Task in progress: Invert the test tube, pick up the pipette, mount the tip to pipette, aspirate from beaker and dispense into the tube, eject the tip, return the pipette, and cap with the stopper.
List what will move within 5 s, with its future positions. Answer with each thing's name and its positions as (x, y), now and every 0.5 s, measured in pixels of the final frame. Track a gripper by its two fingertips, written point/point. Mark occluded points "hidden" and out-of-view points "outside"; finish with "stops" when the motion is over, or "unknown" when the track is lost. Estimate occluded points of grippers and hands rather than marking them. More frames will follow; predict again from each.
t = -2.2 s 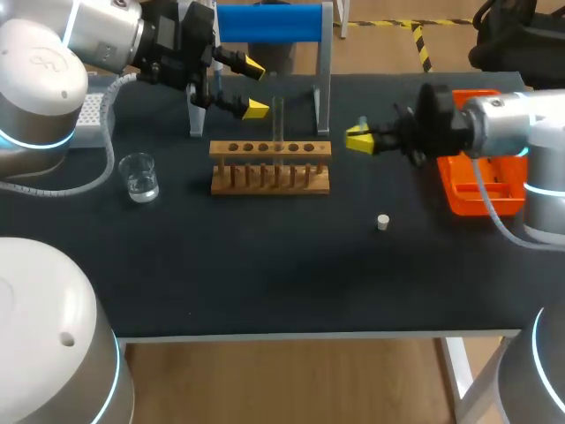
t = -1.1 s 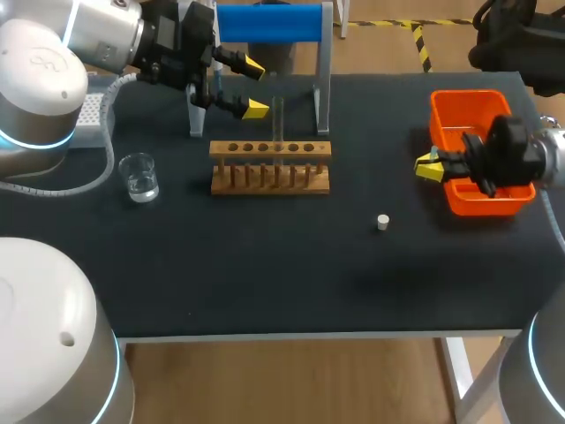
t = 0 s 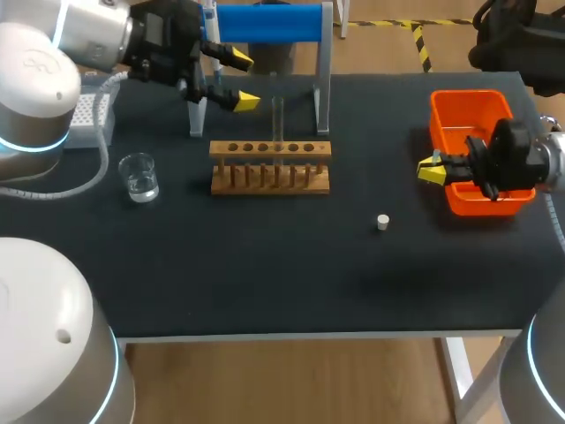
robot's left gripper: (249, 66)/(255, 99) (196, 52)/(213, 83) (185, 39)/(211, 67) (180, 30)/(214, 51) (186, 28)/(224, 44) (191, 32)/(231, 41) (195, 26)/(237, 30) (194, 28)/(237, 29) (200, 30)/(234, 31) (197, 32)/(228, 32) (199, 29)/(223, 30)

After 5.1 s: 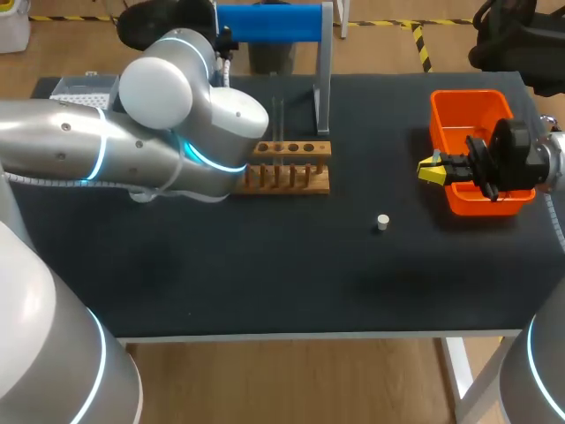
white and blue pipette: (214, 46) (214, 46) (214, 46) (214, 46) (214, 46) (214, 46) (212, 42) (209, 36) (206, 29) (210, 23) (214, 21)
robot's left gripper: (199, 28)/(223, 29) (198, 24)/(221, 25) (199, 24)/(221, 25) (200, 24)/(221, 25) (201, 24)/(221, 25) (205, 24)/(216, 24) (203, 13)/(214, 14) (203, 0)/(215, 2) outside outside outside

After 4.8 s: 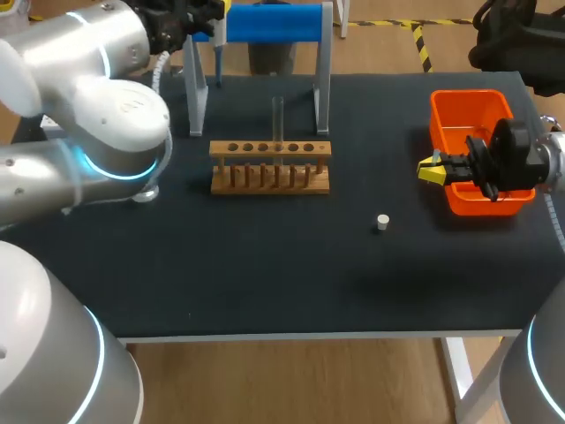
white and blue pipette: (218, 21) (207, 20) (216, 18) (228, 14) (252, 18) (269, 24) (279, 30) (282, 33) stops
robot's left gripper: outside outside outside outside outside outside outside/(291, 2) outside/(295, 4) outside/(294, 6) stops

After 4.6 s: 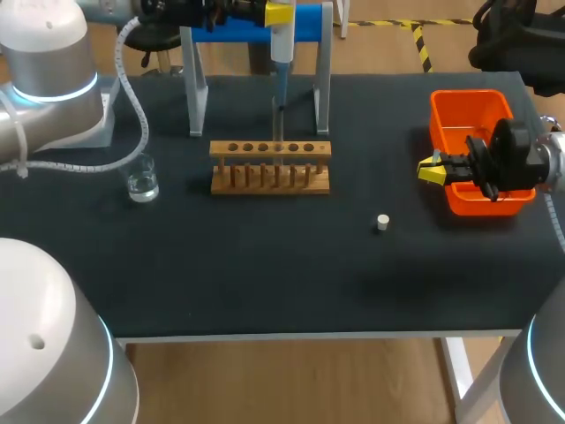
translucent blue pipette tip: (433, 163) (433, 163) (433, 163) (433, 163) (433, 163) (433, 163) (433, 163) (433, 163) (433, 163) (430, 161) (408, 157)
robot's right gripper: (416, 172)/(416, 170) (416, 172)/(416, 170) (416, 172)/(416, 170) (416, 172)/(416, 170) (416, 172)/(416, 170) (416, 172)/(416, 170) (416, 172)/(416, 170) (416, 172)/(416, 170) (416, 172)/(416, 170) (416, 172)/(415, 170) (391, 166)/(390, 163)

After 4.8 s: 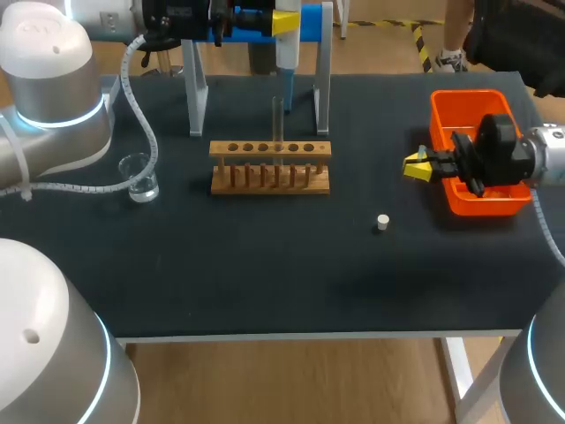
translucent blue pipette tip: (419, 158) (386, 154) (352, 149) (325, 144) (307, 139) (292, 134) (288, 130) (287, 128) (287, 126) stops
robot's right gripper: (402, 168)/(402, 166) (365, 161)/(365, 159) (331, 156)/(330, 154) (308, 154)/(307, 152) (286, 148)/(286, 146) (276, 142)/(276, 140) (272, 138)/(272, 136) (271, 137)/(271, 135) stops

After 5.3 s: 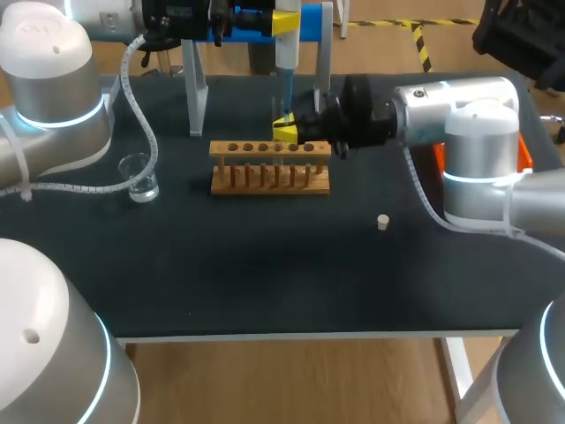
white and blue pipette: (288, 45) (287, 45) (287, 44) (287, 44) (287, 45) (287, 45) (287, 45) (250, 48) (189, 53) (137, 54) (115, 52)
translucent blue pipette tip: (286, 123) (285, 121) (285, 119) (284, 119) (284, 120) (284, 121) (284, 121) (251, 123) (195, 127) (148, 125) (130, 120)
robot's left gripper: (301, 6)/(301, 15) (301, 4)/(301, 13) outside/(301, 7) (301, 6)/(301, 16) (301, 6)/(301, 16) (301, 6)/(301, 16) (301, 6)/(301, 16) (281, 13)/(282, 22) (199, 24)/(200, 34) (137, 27)/(138, 38) (120, 26)/(120, 37)
robot's right gripper: (270, 132)/(270, 129) (268, 128)/(268, 126) (268, 118)/(267, 116) (284, 148)/(279, 126) (331, 169)/(323, 134) (361, 177)/(354, 141) stops

